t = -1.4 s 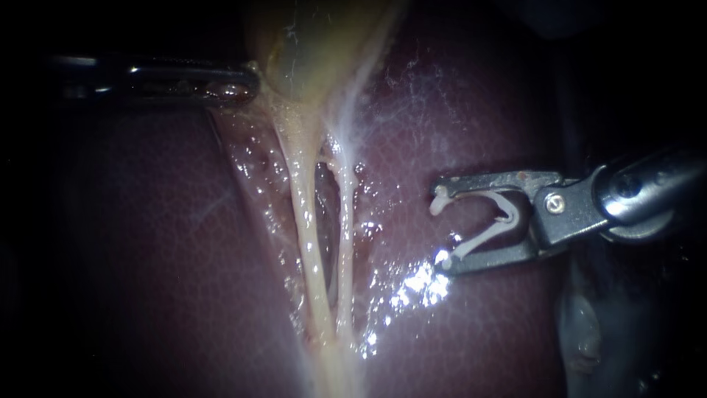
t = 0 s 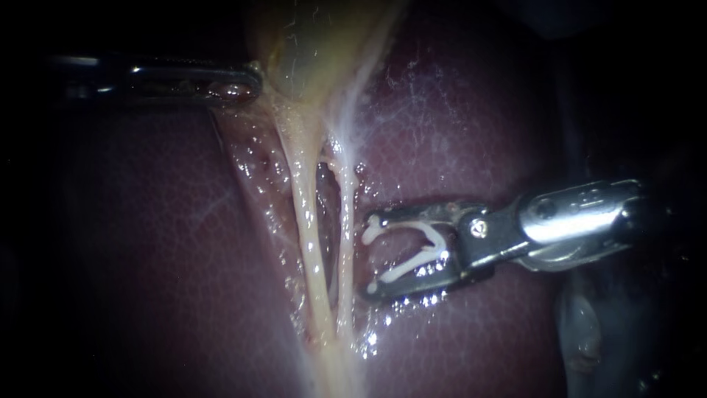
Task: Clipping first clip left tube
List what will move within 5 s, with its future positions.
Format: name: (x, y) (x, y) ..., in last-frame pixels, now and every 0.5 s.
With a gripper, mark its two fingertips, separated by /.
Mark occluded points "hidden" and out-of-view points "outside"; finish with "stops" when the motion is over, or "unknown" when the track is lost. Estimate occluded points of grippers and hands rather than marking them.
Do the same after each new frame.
white surgical clip: (405, 249) (381, 270) (365, 280) (356, 283) (346, 285) (323, 294) (318, 306) (314, 319) (312, 318) stops
right gripper: (366, 220)/(366, 294) (345, 244)/(344, 312) (331, 256)/(329, 320) (322, 262)/(320, 322) (313, 268)/(310, 323) (286, 277)/(293, 334) (281, 290)/(293, 348) (277, 304)/(291, 363) (272, 313)/(284, 357) (267, 320)/(277, 346) (263, 324)/(270, 343)

